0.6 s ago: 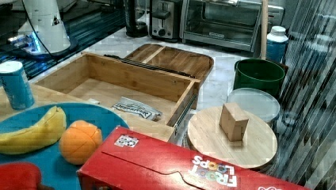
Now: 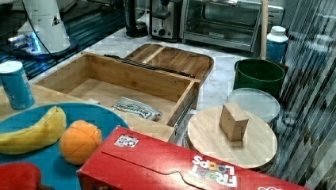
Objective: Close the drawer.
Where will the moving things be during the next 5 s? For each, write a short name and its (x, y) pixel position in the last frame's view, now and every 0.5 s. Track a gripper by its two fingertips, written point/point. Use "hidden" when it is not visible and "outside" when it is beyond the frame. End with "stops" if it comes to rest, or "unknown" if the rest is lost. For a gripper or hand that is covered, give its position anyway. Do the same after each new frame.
wooden drawer with black handle: (121, 93) (121, 93) (121, 93) (121, 93) (121, 93) (121, 93) (121, 93) (114, 100) (102, 111) (90, 122) (78, 133)
black robot gripper: outside outside outside outside (178, 29)/(181, 29) (166, 45)/(169, 45) (154, 60)/(157, 61) (145, 72)/(148, 73) (138, 81)/(141, 82) (131, 91)/(134, 91) (123, 100)/(126, 101)

